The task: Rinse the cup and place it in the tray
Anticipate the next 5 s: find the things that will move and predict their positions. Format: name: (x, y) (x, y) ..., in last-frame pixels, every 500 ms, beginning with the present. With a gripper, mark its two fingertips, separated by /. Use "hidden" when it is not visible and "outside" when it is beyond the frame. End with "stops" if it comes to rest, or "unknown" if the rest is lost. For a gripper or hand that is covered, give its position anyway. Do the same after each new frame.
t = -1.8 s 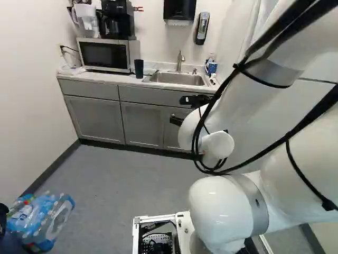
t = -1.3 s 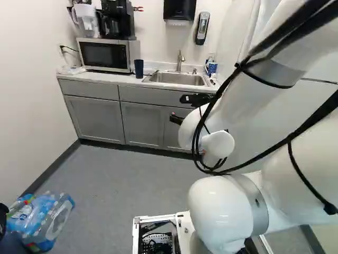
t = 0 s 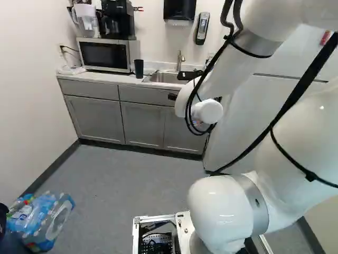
robot gripper: (171, 95)/(204, 98) (169, 89)/(203, 92) (168, 82)/(202, 85) (167, 75)/(201, 78) (166, 70)/(200, 73) (165, 66)/(200, 68) (164, 62)/(199, 65) (163, 59)/(199, 62) (163, 56)/(199, 58) (163, 52)/(199, 54) (163, 48)/(199, 50)

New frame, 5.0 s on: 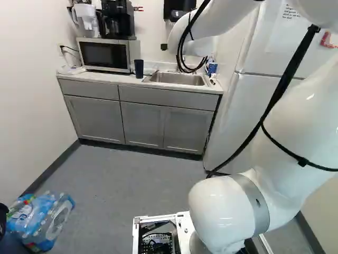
dark blue cup: (139, 69) (138, 70) (137, 71) (137, 73) (138, 75) (144, 76) (140, 78) (135, 80) (134, 81) stops

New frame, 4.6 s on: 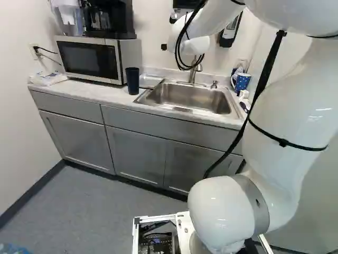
robot gripper: (163, 48)/(195, 50) (170, 51)/(199, 53) (175, 54)/(202, 56) (174, 55)/(200, 56) (173, 53)/(198, 55) (174, 53)/(197, 54) (175, 53)/(198, 54) (177, 54)/(202, 55) (181, 56)/(207, 58) (186, 60)/(213, 62) (190, 67)/(217, 71)

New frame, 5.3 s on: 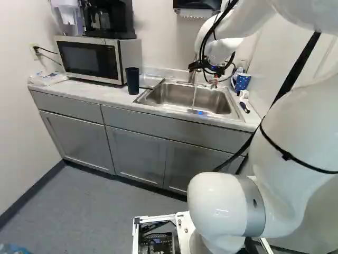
robot gripper: (191, 74)/(218, 77) (191, 81)/(217, 85) (191, 81)/(217, 85) (183, 81)/(209, 85) (174, 81)/(201, 84) (166, 80)/(193, 83) (157, 80)/(184, 83) (149, 80)/(175, 82) (140, 80)/(166, 81) (134, 80)/(160, 82) (127, 81)/(153, 82)

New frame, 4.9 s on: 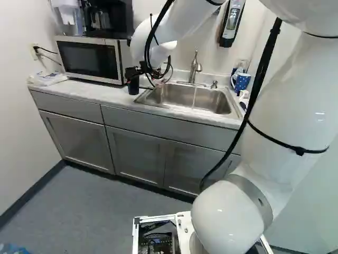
robot gripper: (128, 81)/(154, 82) (124, 80)/(150, 81) (122, 80)/(148, 81) (121, 80)/(148, 81) (121, 80)/(147, 81) (120, 80)/(147, 82) (120, 81)/(147, 82) (121, 82)/(148, 83) (122, 83)/(145, 84) (126, 82)/(140, 83) (129, 77)/(143, 78)

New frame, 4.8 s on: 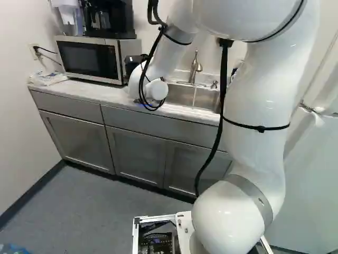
dark blue cup: (133, 77) (140, 72) (149, 70) (157, 71) (165, 74) (173, 78) hidden hidden hidden hidden hidden
robot gripper: (126, 79)/(140, 80) (134, 74)/(147, 75) (143, 72)/(156, 73) (151, 72)/(164, 73) (159, 76)/(172, 77) (166, 79)/(180, 81) (175, 85)/(187, 87) (182, 90)/(195, 91) (187, 92)/(200, 94) stops

